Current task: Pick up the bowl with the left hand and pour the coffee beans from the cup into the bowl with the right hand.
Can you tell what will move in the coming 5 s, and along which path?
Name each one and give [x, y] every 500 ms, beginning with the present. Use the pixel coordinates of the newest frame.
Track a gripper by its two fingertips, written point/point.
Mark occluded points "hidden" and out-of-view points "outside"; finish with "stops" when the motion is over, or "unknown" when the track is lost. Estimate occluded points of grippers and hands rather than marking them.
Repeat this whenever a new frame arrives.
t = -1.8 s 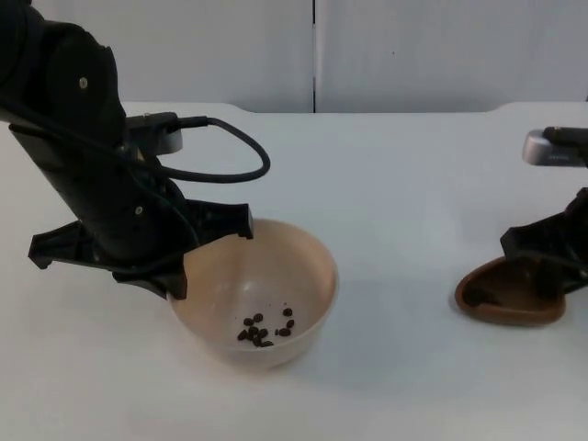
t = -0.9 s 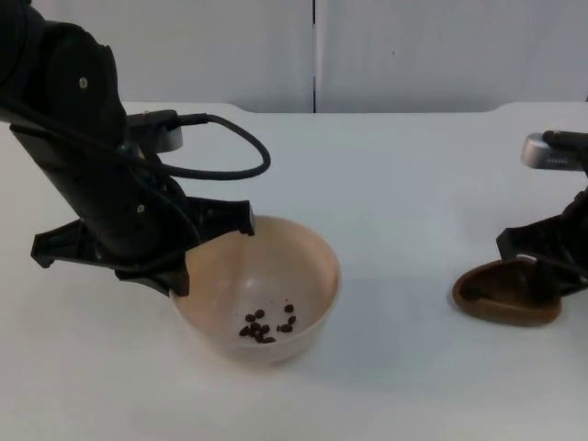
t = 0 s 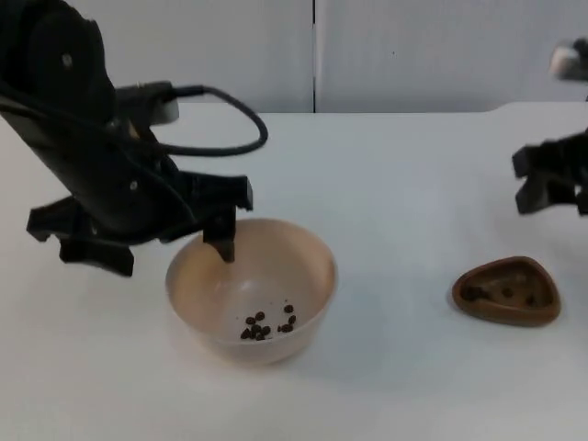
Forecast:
robot's left gripper: [145, 267]/[222, 256] [109, 108]/[195, 94] [65, 18]/outside outside outside outside outside outside outside outside outside
robot's right gripper: [530, 209]/[576, 212] outside outside outside outside outside outside outside outside outside outside

